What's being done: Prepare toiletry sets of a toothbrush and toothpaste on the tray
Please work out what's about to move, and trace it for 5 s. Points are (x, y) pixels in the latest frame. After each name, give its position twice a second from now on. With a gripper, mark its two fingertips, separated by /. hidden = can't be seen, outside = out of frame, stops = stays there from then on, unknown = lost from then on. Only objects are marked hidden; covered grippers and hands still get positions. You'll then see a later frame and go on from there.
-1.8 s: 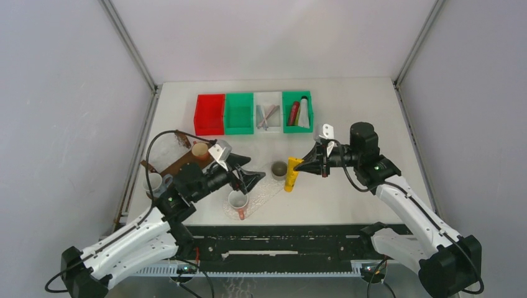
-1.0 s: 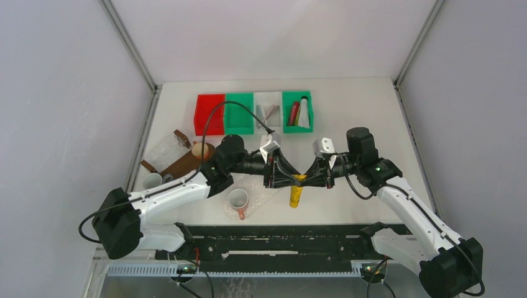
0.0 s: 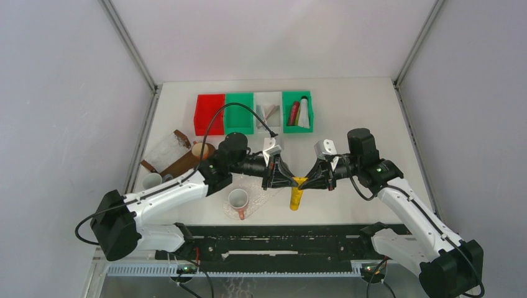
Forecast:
yellow toothpaste tube: (296, 193) (295, 191) (286, 188) (254, 153) (242, 143) (243, 148) (245, 151) (245, 155) stops
robot's left gripper: (298, 183)/(298, 184) (297, 181)/(297, 182) (285, 176)/(285, 177) (243, 140)/(243, 140) (237, 133)/(238, 133) (238, 141)/(238, 141) (240, 143)/(240, 143) (240, 147)/(242, 148) (228, 137)/(244, 143) (231, 135)/(251, 139) (215, 139)/(237, 145)
robot's right gripper: (298, 185)/(298, 185) (298, 186)/(298, 182) (301, 185)/(300, 171) (304, 177)/(306, 162) (304, 172)/(308, 158) (304, 171)/(308, 158) (304, 171)/(308, 158) (304, 171)/(308, 158) (304, 172)/(308, 158) (306, 164)/(316, 144) (290, 128)/(307, 113)

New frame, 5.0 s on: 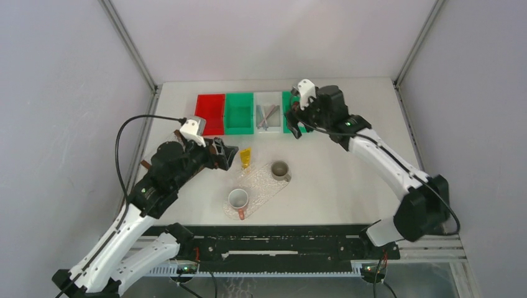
white toothpaste tube: hidden (304, 113) (304, 113) hidden hidden (314, 102) (311, 119) (307, 121) (304, 122) (298, 130) (287, 159)
robot's left gripper: (213, 140)/(236, 146) (194, 153)/(218, 159) (194, 152)/(218, 159) (194, 152)/(217, 159) (195, 152)/(218, 159) (203, 150)/(224, 161) (250, 146)/(260, 158) (288, 130)/(296, 134) (304, 122)/(307, 123) (305, 126)/(305, 126) (284, 166)/(284, 166)
robot's right gripper: (289, 126)/(306, 111) (290, 114)/(303, 106) (296, 120)/(307, 113) (304, 116)/(305, 115) (303, 108)/(303, 108) (319, 108)/(319, 108) (318, 127)/(318, 127) (316, 127)/(316, 127) (313, 130)/(313, 130) (309, 138)/(311, 134) (306, 177)/(307, 154)

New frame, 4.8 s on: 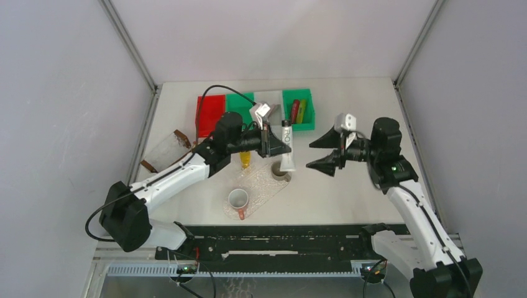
white toothpaste tube: (287, 147) (286, 181) (284, 205) (283, 209) (287, 198) (291, 187) (291, 187) (291, 187) (292, 187) (293, 187) (279, 179)
robot's left gripper: (290, 149)/(290, 149) (283, 194)/(283, 194) (288, 206)/(288, 206) (287, 210)/(288, 211) (276, 178)/(281, 186) (251, 162)/(258, 186) (271, 170)/(277, 200) (283, 171)/(285, 197) (288, 184)/(287, 190) (286, 187)/(286, 187) (271, 174)/(271, 174)
robot's right gripper: (306, 164)/(308, 146) (305, 193)/(301, 171) (298, 208)/(289, 190) (293, 204)/(288, 196) (298, 203)/(295, 195) (299, 191)/(297, 182) (299, 196)/(295, 187) (299, 196)/(295, 188) (299, 197)/(295, 189) (301, 200)/(293, 185) (302, 193)/(297, 171)

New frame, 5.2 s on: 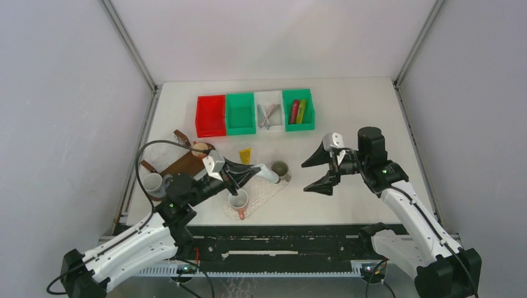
white toothpaste tube: (266, 173) (238, 156) (234, 156) (232, 156) (236, 158) (236, 161) stops
robot's left gripper: (259, 166)/(259, 166) (233, 148)/(233, 148) (225, 146)/(225, 146) (227, 146)/(227, 146) (231, 149)/(231, 149) (232, 150)/(233, 150) (232, 151)/(235, 152) (220, 150)/(239, 155) (220, 149)/(240, 153) (210, 139)/(232, 144) (188, 126)/(213, 129)
robot's right gripper: (304, 187)/(301, 165) (305, 184)/(305, 162) (305, 183)/(306, 161) (305, 182)/(306, 161) (305, 182)/(306, 161) (305, 182)/(306, 161) (306, 182)/(307, 160) (308, 179)/(310, 157) (323, 165)/(329, 147) (320, 149)/(328, 135) (287, 111)/(302, 103)

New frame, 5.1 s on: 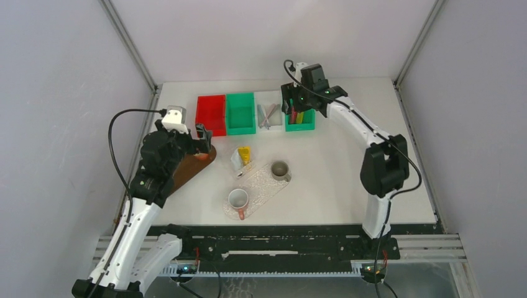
lime green toothpaste tube: (301, 111) (301, 111) (302, 111) (302, 107) (305, 94) (313, 116) (307, 149) (305, 153) (287, 168) (275, 180) (279, 186)
robot's left gripper: (185, 128)/(210, 131) (184, 127)/(209, 131) (185, 127)/(210, 131) (185, 127)/(211, 131) (206, 128)/(226, 137) (255, 143)/(262, 162) (294, 144)/(302, 162) (309, 147)/(309, 150) (292, 151)/(293, 152) (283, 184)/(283, 184) (287, 185)/(287, 186)
robot's right gripper: (285, 109)/(300, 105) (296, 107)/(304, 107) (297, 116)/(305, 115) (300, 119)/(300, 119) (304, 98)/(304, 98) (312, 134)/(312, 134) (310, 159)/(310, 159) (307, 163)/(307, 163) (308, 174)/(306, 154) (301, 186)/(296, 164) (295, 190)/(290, 172)

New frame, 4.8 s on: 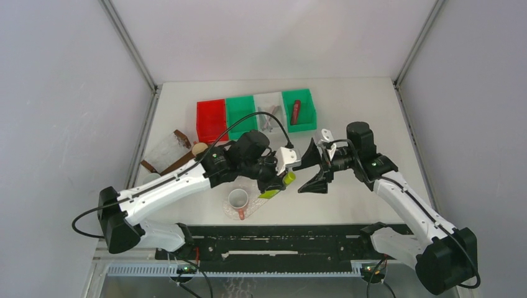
lime green toothpaste tube: (278, 185) (281, 186) (284, 187) (288, 178) (291, 175) (293, 178) (296, 182) (295, 186) (296, 188) (305, 186) (308, 184)
robot's left gripper: (285, 186)/(285, 187) (289, 187)/(289, 188) (289, 179)/(292, 193) (280, 183)/(286, 201) (289, 189)/(290, 190) (289, 192)/(289, 192) (294, 198)/(294, 198) (297, 202)/(297, 202) (296, 196)/(299, 195) (267, 171)/(268, 201) (290, 167)/(292, 197)
robot's right gripper: (297, 190)/(292, 170) (292, 184)/(289, 175) (292, 179)/(291, 173) (297, 167)/(296, 162) (299, 165)/(298, 159) (313, 152)/(315, 135) (310, 187)/(301, 162) (304, 191)/(294, 178) (301, 185)/(299, 182) (304, 192)/(303, 189) (302, 193)/(301, 190)

